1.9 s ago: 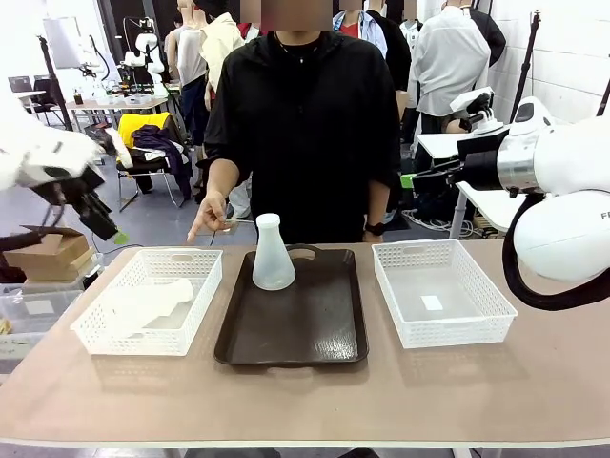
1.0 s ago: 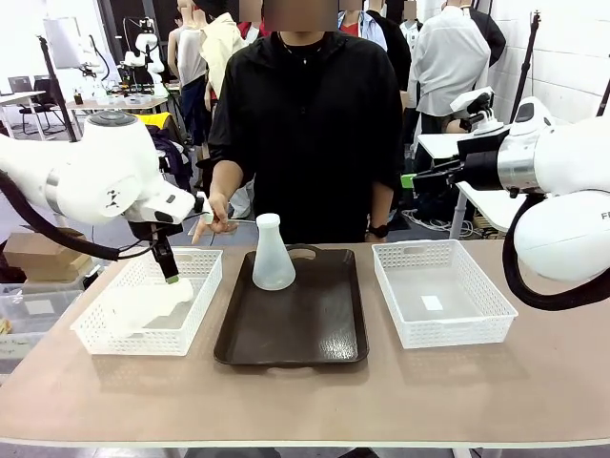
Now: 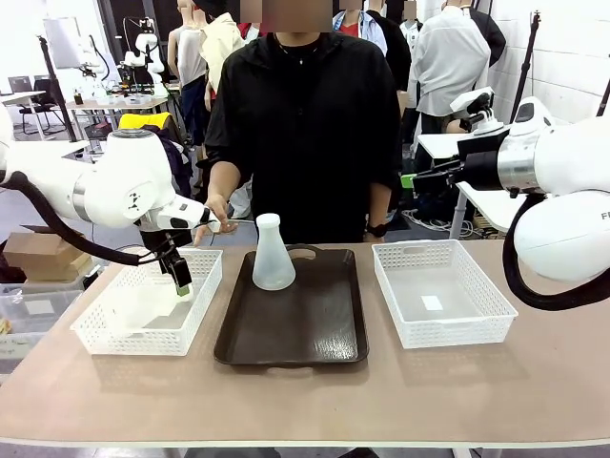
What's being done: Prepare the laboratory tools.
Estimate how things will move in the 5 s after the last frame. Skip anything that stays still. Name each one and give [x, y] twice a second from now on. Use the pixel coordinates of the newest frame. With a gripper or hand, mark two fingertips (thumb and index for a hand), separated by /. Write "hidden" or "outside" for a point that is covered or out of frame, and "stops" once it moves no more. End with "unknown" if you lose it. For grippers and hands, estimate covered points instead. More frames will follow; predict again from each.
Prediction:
hand on the left: [226, 227]/[195, 245] [225, 227]/[195, 245] [225, 227]/[196, 246] [225, 227]/[197, 246] [225, 227]/[197, 246] [225, 227]/[197, 245] [225, 226]/[196, 244] [233, 226]/[208, 245] [274, 225]/[264, 246] [306, 225]/[308, 247] [304, 227]/[305, 248]
robot's left gripper: [184, 294]/[168, 273] [183, 295]/[166, 278] [187, 302]/[170, 285] [186, 302]/[174, 291] stops

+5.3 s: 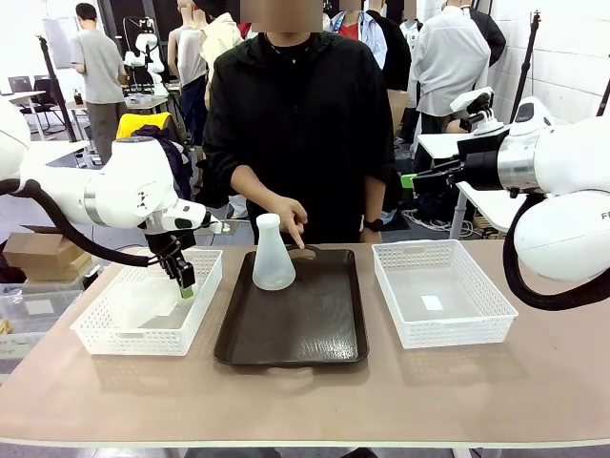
large translucent conical flask with white cap: [149, 301] [134, 262] [168, 234] [200, 215] [222, 233] [244, 251] [257, 261] [276, 273] [295, 284] [298, 290] [301, 293]
hand on the left: [303, 228]/[303, 248] [303, 227]/[303, 247] [305, 227]/[305, 246] [306, 226]/[306, 245] [306, 227]/[307, 246] [307, 228]/[308, 247] [308, 228]/[309, 246] [310, 226]/[311, 244] stops
robot's left gripper: [187, 298]/[177, 289] [177, 258]/[168, 247] [206, 197]/[202, 186] [225, 199]/[234, 185] [252, 223]/[261, 211] [258, 225]/[268, 214] [264, 234]/[275, 222] [297, 262]/[306, 248] [303, 265]/[310, 250] [305, 268]/[311, 254] [306, 271]/[312, 256]

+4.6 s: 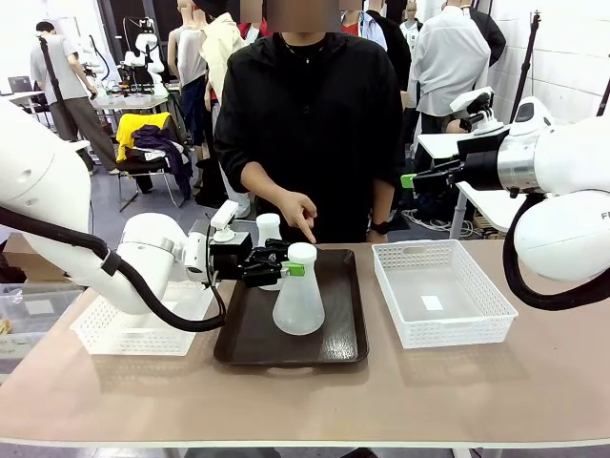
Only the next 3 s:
large translucent conical flask with white cap: [298, 291] [301, 293] [317, 305] stops
robot's left gripper: [306, 270]/[312, 256] [306, 271]/[312, 256] [298, 271]/[308, 248] stops

